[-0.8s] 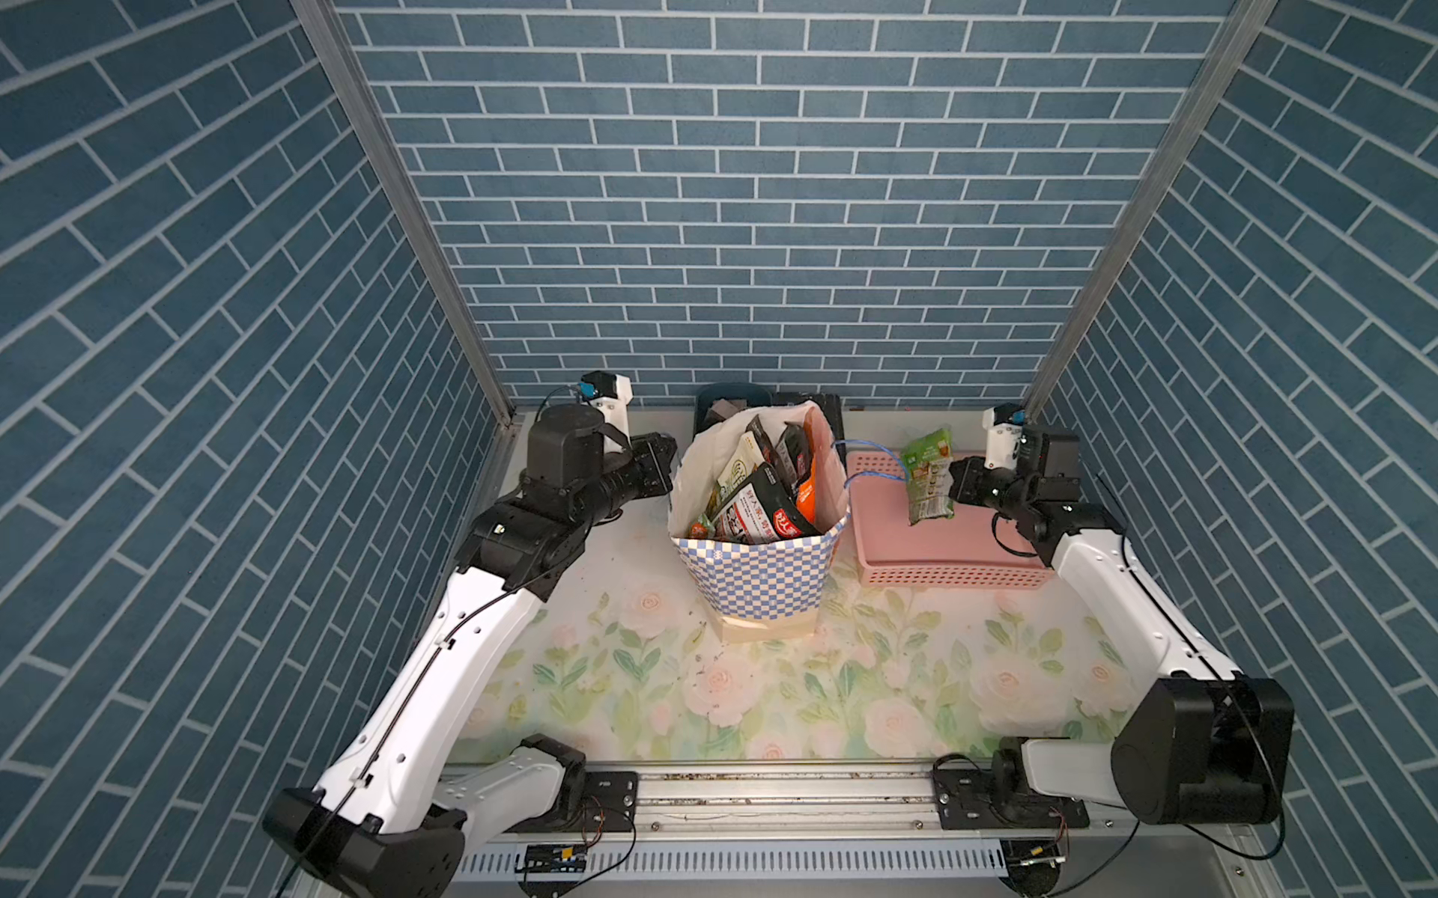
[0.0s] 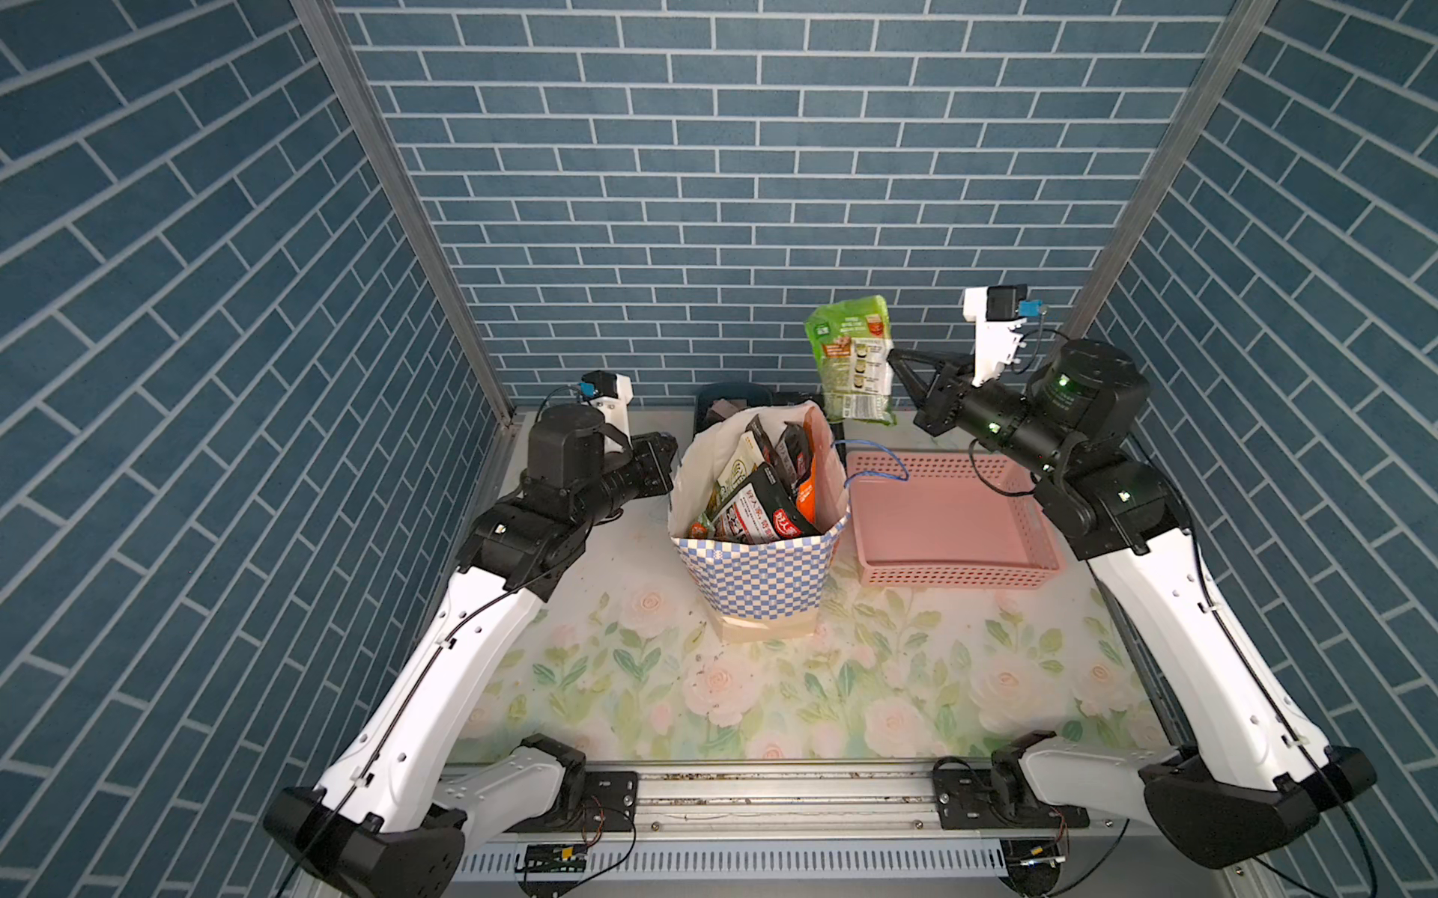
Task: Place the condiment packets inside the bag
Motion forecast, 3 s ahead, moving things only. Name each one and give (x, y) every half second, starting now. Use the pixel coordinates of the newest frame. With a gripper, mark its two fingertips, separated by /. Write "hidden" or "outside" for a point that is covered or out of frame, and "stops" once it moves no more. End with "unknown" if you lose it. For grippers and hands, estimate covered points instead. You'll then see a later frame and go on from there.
green condiment packet: (852, 359) (767, 440) (744, 469) (735, 480) stops
robot's left gripper: (673, 443)/(675, 442) (674, 442)/(676, 442) (674, 442)/(677, 441) (636, 419)/(693, 410) (452, 463)/(516, 425) (530, 538)/(588, 523) (539, 534)/(596, 522)
robot's right gripper: (890, 355)/(891, 355) (775, 440)/(776, 440) (754, 459)/(771, 463) (802, 400)/(844, 400) (1018, 416)/(1083, 431) (961, 515)/(1017, 518) (936, 530)/(992, 526)

